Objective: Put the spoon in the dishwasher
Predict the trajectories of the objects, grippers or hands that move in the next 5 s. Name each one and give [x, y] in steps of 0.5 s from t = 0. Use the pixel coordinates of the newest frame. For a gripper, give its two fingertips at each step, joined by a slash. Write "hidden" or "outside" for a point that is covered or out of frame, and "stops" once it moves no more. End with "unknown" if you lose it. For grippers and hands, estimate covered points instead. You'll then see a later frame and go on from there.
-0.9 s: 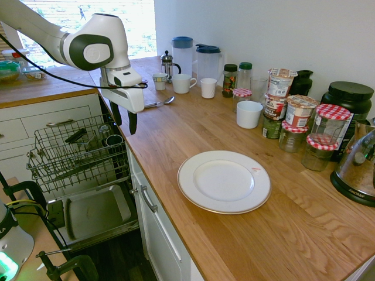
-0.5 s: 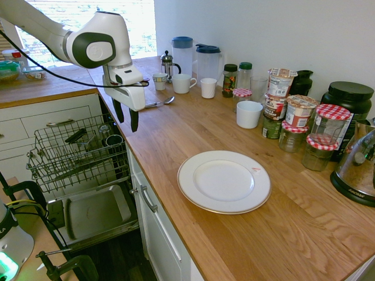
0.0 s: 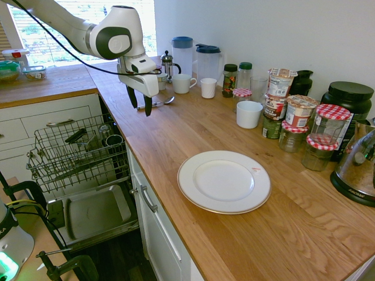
metal spoon: [157, 104] [157, 104] [157, 104] [157, 104] [157, 104] [157, 104] [157, 104] [158, 104] [155, 94] [131, 89] [108, 95]
gripper: [149, 114]/[138, 106] [160, 105]/[150, 98] [162, 104]/[153, 97] [162, 106]/[153, 99] [162, 107]/[154, 100] [162, 107]/[155, 101] [161, 106]/[158, 103] [160, 104]/[160, 104] [158, 93]/[158, 93] [137, 88]/[137, 88] [113, 93]/[113, 93]

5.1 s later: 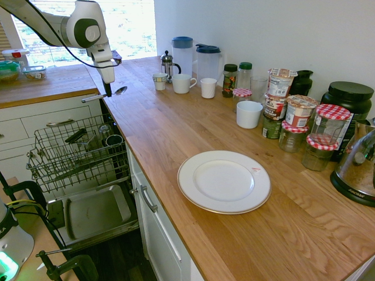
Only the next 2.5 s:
metal spoon: [105, 95] [96, 100] [80, 112] [67, 133] [75, 153] [76, 157]
gripper: [110, 95]/[110, 95] [102, 99]/[102, 98] [80, 112]/[80, 111] [71, 133]/[71, 133] [79, 153]/[79, 152] [79, 156]/[79, 156]

